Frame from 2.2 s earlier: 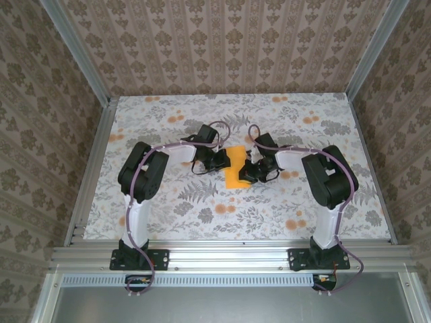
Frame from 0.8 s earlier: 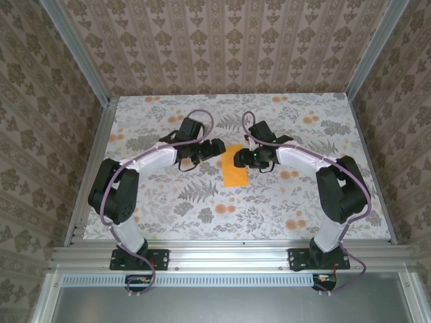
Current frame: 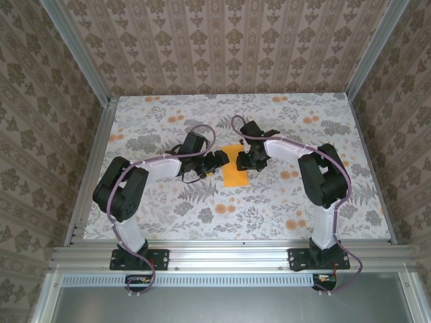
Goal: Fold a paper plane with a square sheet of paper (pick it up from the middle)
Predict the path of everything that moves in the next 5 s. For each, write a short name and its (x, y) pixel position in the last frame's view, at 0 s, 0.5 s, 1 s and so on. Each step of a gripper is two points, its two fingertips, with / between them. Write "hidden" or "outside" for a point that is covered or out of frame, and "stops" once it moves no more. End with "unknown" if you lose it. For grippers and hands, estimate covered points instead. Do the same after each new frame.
orange folded paper: (234, 166) (234, 166) (234, 166) (234, 166) (234, 166) (233, 166) (218, 162) (200, 158) (194, 157) (214, 161) (216, 162)
robot's left gripper: (214, 170)/(227, 162) (222, 173)/(230, 167) (227, 171)/(233, 167) (226, 172)/(233, 167) (230, 168)/(235, 164) (231, 168)/(231, 168) (209, 152)/(209, 152) (184, 146)/(184, 146) (200, 154)/(200, 154) (215, 163)/(218, 164) (225, 144)/(242, 146)
robot's right gripper: (241, 168)/(249, 168) (243, 169)/(246, 169) (245, 169)/(247, 169) (246, 169)/(247, 170) (246, 169)/(247, 170) (241, 168)/(249, 169) (260, 147)/(281, 154) (270, 154)/(292, 162) (274, 154)/(296, 164) (279, 155)/(300, 167) (270, 155)/(289, 166)

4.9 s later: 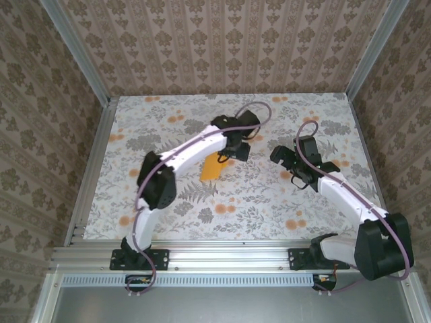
robot's left gripper: (227, 153)/(240, 156) (198, 159)/(212, 154) (197, 177)/(210, 172) (210, 181)/(221, 178) (214, 169)/(220, 166) (210, 167)/(214, 166) (209, 172)/(211, 172) (208, 172)/(210, 171) (208, 173)/(210, 172) (208, 173)/(210, 172) (207, 178)/(209, 177)
robot's right gripper: (276, 155)/(295, 167) (240, 164)/(257, 173) (232, 164)/(247, 174) (233, 165)/(248, 175) (232, 164)/(249, 173) (230, 169)/(242, 177) (226, 168)/(235, 175) (222, 175)/(232, 182) (219, 177)/(230, 184) (218, 177)/(229, 184) (215, 175)/(226, 181)

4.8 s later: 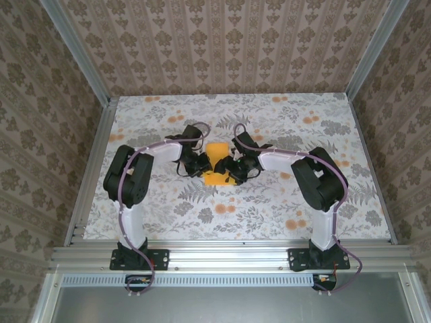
robot's left gripper: (208, 174)/(210, 173) (206, 178)/(211, 175) (206, 165)/(210, 163) (204, 167)/(209, 164) (204, 166)/(209, 161) (204, 166)/(209, 160) (204, 166)/(209, 160) (204, 166)/(209, 160) (204, 166)/(209, 160) (204, 161)/(211, 154) (201, 163)/(207, 158)
robot's right gripper: (215, 174)/(226, 181) (221, 175)/(233, 180) (224, 174)/(237, 179) (219, 178)/(232, 184) (216, 181)/(228, 188) (213, 180)/(224, 188) (215, 183)/(222, 188) (219, 183)/(219, 183) (211, 173)/(211, 173) stops

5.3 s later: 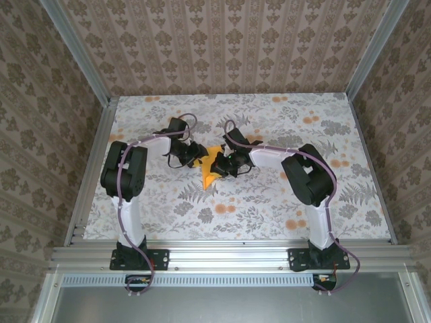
robot's left gripper: (201, 163)/(207, 158) (202, 163)/(208, 158) (202, 163)/(208, 159) (202, 163)/(208, 159) (203, 164)/(209, 159) (203, 164)/(209, 159) (203, 164)/(209, 159) (204, 159)/(210, 155) (199, 163)/(204, 160) (207, 184)/(209, 183) (206, 184)/(208, 183)

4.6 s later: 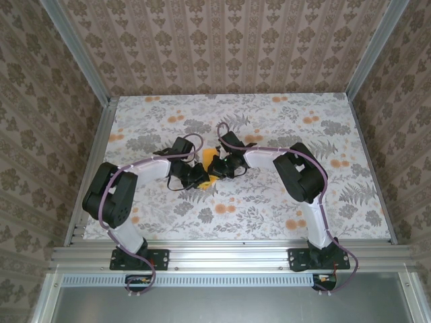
robot's right gripper: (209, 176)/(210, 176) (209, 176)/(210, 176) (209, 176)/(210, 176) (210, 176)/(211, 176) (210, 176)/(211, 177) (210, 176)/(211, 177) (210, 176)/(211, 176) (212, 174)/(213, 175) (214, 180)/(214, 180) (213, 181)/(214, 182) (220, 174)/(220, 175)

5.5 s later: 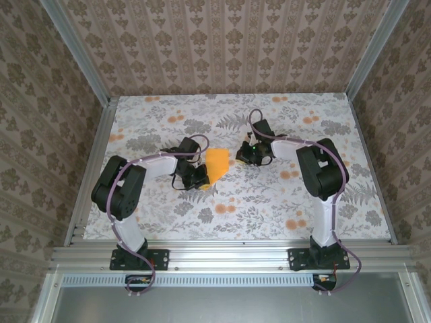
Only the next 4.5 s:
robot's left gripper: (206, 186)/(206, 186) (206, 186)/(207, 186) (206, 186)/(207, 186) (207, 185)/(207, 185) (213, 176)/(214, 175) (213, 182)/(214, 181) (209, 186)/(210, 186) (203, 192)/(204, 192) (191, 190)/(198, 187) (203, 178)/(214, 177)
robot's right gripper: (236, 159)/(237, 160) (217, 173)/(218, 174) (230, 164)/(231, 165) (218, 173)/(218, 173) (218, 173)/(218, 173) (218, 173)/(218, 173) (217, 174)/(217, 175) (217, 175)/(217, 175) (217, 168)/(220, 170) (235, 153)/(250, 161)

